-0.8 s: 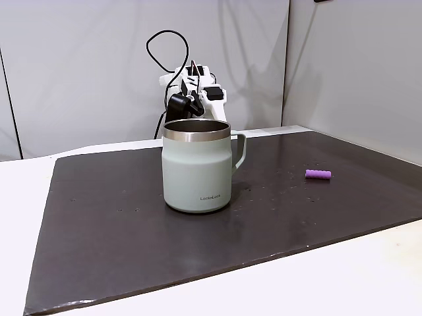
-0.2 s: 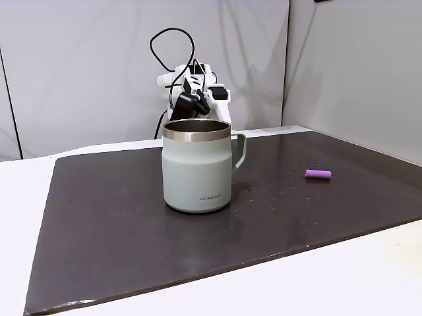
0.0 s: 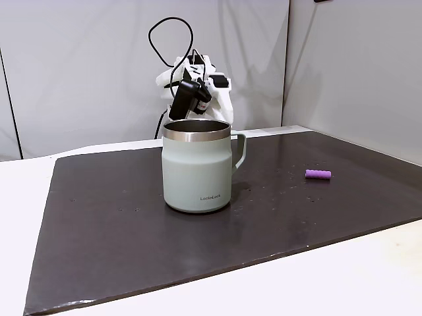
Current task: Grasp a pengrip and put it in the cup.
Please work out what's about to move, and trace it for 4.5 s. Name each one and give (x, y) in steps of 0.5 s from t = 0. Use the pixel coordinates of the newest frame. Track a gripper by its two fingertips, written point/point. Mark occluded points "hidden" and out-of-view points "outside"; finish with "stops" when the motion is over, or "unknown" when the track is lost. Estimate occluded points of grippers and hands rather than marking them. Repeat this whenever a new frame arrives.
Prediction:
purple pen grip: (318, 174) (318, 174) (318, 174) (318, 174) (318, 174) (318, 174) (318, 174) (309, 153) (262, 125) (216, 98)
white robot gripper: (229, 133)/(228, 132) (252, 105)/(250, 105) (274, 111)/(272, 111) (288, 133)/(286, 131) (304, 152)/(302, 150) (320, 165)/(313, 161) (322, 179)/(316, 174) (311, 155)/(307, 152) (264, 127)/(262, 125) (218, 99)/(217, 99)

